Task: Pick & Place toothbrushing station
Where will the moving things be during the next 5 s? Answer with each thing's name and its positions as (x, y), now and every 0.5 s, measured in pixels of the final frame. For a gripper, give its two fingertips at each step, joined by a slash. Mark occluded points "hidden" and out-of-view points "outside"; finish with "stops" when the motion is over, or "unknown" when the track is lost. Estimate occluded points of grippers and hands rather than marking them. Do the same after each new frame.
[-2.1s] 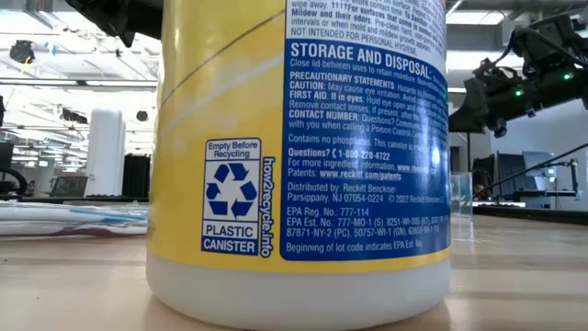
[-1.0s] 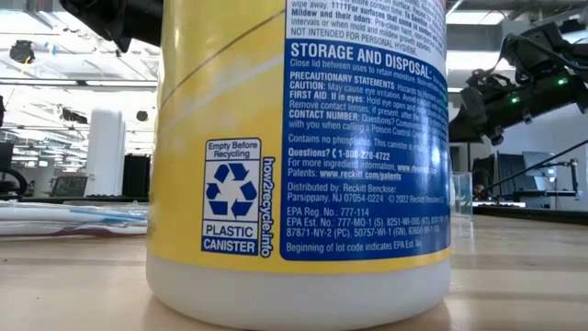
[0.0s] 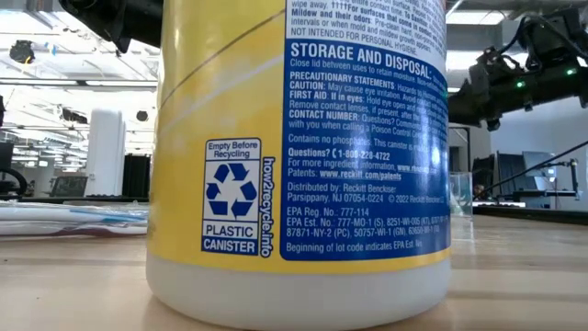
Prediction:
robot's left gripper: (294, 60)/(299, 51) (272, 106)/(277, 99) (221, 159)/(225, 157) (175, 152)/(178, 150) (137, 163)/(139, 161) (108, 185)/(110, 184) (97, 195)/(98, 195) (102, 194)/(103, 194) (176, 156)/(176, 156) (255, 77)/(255, 77) (310, 64)/(310, 63)
robot's right gripper: (432, 111)/(437, 117) (428, 101)/(428, 109) (427, 93)/(426, 102) (427, 94)/(426, 103) (427, 93)/(426, 102) (427, 93)/(426, 102) (427, 93)/(426, 102) (427, 93)/(426, 102) (426, 83)/(424, 93) (428, 54)/(423, 66) (427, 52)/(421, 64)

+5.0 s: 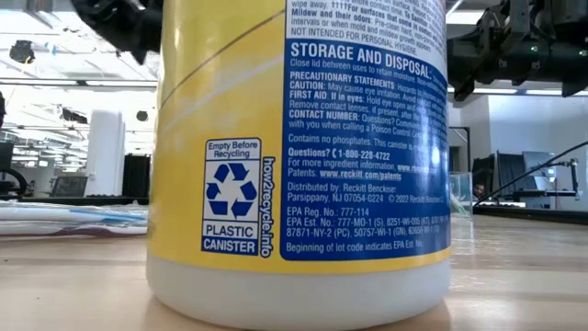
robot's left gripper: (310, 64)/(310, 63) (356, 70)/(356, 69) (392, 75)/(393, 74) (398, 76)/(399, 75) (397, 76)/(398, 75) (397, 76)/(398, 75) (393, 79)/(399, 73) (369, 62)/(375, 56) (353, 81)/(359, 75) stops
robot's right gripper: (427, 52)/(421, 64) (419, 51)/(414, 63) (419, 40)/(412, 53) (421, 33)/(413, 46) (409, 28)/(402, 40) (405, 29)/(403, 32) (404, 31)/(404, 31) (403, 45)/(403, 46) (413, 66)/(413, 66) (424, 72)/(424, 72) (433, 95)/(433, 95)

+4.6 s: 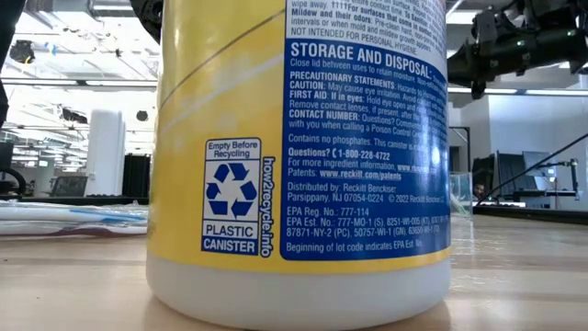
robot's left gripper: (354, 79)/(360, 72) (355, 79)/(361, 72) (355, 79)/(361, 72) (356, 78)/(362, 71) (356, 78)/(362, 71) (356, 78)/(362, 71) (356, 78)/(362, 71) (356, 78)/(362, 71) (356, 78)/(362, 71) (355, 79)/(361, 73) (313, 76)/(318, 67)
robot's right gripper: (426, 74)/(426, 75) (435, 98)/(435, 98) (433, 117)/(433, 117) (431, 133)/(431, 133) (432, 140)/(432, 140) (432, 140)/(432, 140) (432, 145)/(432, 146) (430, 144)/(433, 146) (425, 133)/(431, 138) (421, 120)/(427, 125) (423, 91)/(428, 97)

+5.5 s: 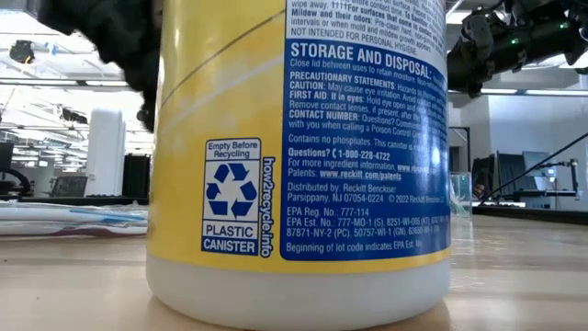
green toothbrush in clear wrapper: (57, 210) (57, 210) (57, 210) (57, 210) (57, 210) (57, 210) (57, 210) (58, 207) (60, 192) (132, 131) hidden
robot's left gripper: (235, 101)/(238, 89) (148, 127)/(148, 113) (62, 146)/(61, 133) outside outside outside outside outside (36, 145)/(36, 145) (136, 87)/(136, 87) (239, 44)/(239, 44)
robot's right gripper: (422, 77)/(423, 85) (421, 66)/(420, 75) (420, 66)/(417, 75) (412, 71)/(410, 79) (412, 71)/(410, 79) (412, 71)/(410, 79) (412, 71)/(410, 79) (412, 71)/(410, 79) (412, 71)/(410, 79) (412, 72)/(409, 80) (411, 58)/(407, 68)

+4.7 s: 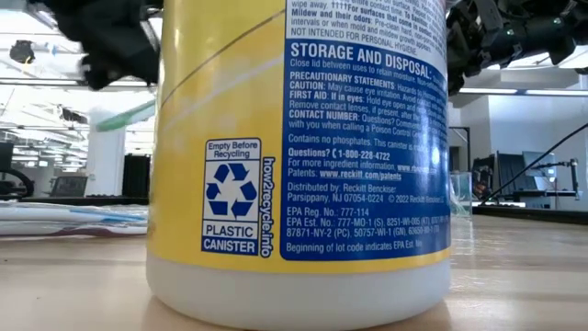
robot's left gripper: (182, 61)/(182, 61) (265, 26)/(265, 26) (298, 7)/(298, 7) (321, 17)/(321, 17) (323, 26)/(323, 26) (308, 94)/(311, 90) (327, 147)/(331, 146) (340, 180)/(343, 180) (336, 187)/(339, 187) (334, 201)/(336, 202) (332, 201)/(333, 202)
robot's right gripper: (411, 67)/(408, 76) (411, 41)/(406, 52) (386, 34)/(380, 45) (371, 21)/(364, 35) (374, 37)/(366, 51) (387, 43)/(379, 57) (390, 57)/(382, 69) stops

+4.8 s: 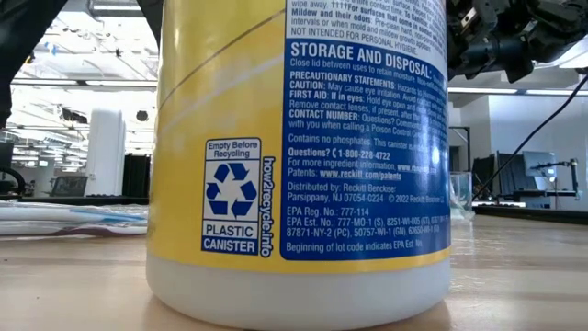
robot's left gripper: (332, 202)/(334, 203) (332, 188)/(332, 188) (334, 128)/(335, 127) (328, 80)/(328, 80) (323, 83)/(324, 83) (324, 57)/(325, 57) (332, 40)/(332, 39) (334, 36)/(334, 36) (333, 37)/(334, 36) (331, 37)/(331, 36) (335, 23)/(335, 22)
robot's right gripper: (389, 59)/(382, 71) (390, 61)/(382, 73) (390, 60)/(382, 72) (389, 57)/(382, 70) (391, 44)/(382, 57) (387, 48)/(380, 60) (383, 39)/(377, 51) (382, 23)/(376, 34) (379, 24)/(379, 24) (392, 27)/(392, 27) (389, 37)/(382, 45)

